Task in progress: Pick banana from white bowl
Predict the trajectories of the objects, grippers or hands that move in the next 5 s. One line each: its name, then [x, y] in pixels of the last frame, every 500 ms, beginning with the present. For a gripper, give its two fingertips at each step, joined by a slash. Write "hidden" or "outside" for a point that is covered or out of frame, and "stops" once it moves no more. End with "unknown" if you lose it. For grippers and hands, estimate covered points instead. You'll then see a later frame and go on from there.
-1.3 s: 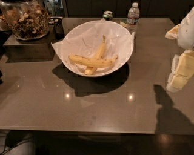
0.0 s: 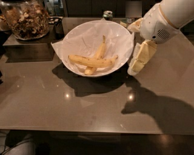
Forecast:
robot gripper: [131, 74]/[128, 28] [131, 74]/[129, 28] [122, 74]/[121, 31] [115, 72]/[115, 37] [111, 65]/[110, 47] [106, 65]/[105, 45] [104, 65]/[103, 43] [102, 65]/[102, 44] [100, 68]/[99, 48] [98, 68]/[99, 50] [98, 66]/[99, 53]

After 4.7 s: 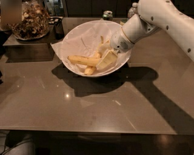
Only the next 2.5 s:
yellow banana: [92, 61] [92, 59] [94, 58] [93, 53] [95, 50] [98, 48]
robot gripper: [98, 68]/[98, 51] [97, 66]/[99, 54] [99, 66]/[102, 54] [100, 61]/[101, 49] [105, 59]/[104, 46] [109, 58]/[108, 45]

